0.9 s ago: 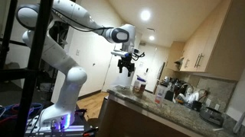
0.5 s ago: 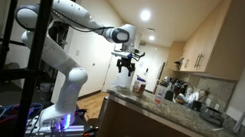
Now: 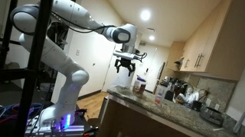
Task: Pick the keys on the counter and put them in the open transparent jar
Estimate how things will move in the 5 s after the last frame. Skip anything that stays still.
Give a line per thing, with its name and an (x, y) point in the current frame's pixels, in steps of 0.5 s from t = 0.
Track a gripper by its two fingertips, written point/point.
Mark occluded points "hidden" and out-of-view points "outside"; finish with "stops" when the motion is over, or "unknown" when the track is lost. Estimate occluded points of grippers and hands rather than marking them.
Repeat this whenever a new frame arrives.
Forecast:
gripper: (130, 77)/(119, 74) (125, 76)/(114, 73) (119, 67)/(110, 66) (118, 70)/(110, 69) (119, 77)/(111, 75) (120, 78)/(113, 75) (124, 84)/(118, 81) (125, 85)/(120, 83) (127, 87)/(121, 84) (124, 88)/(118, 85) (123, 88)/(118, 85)

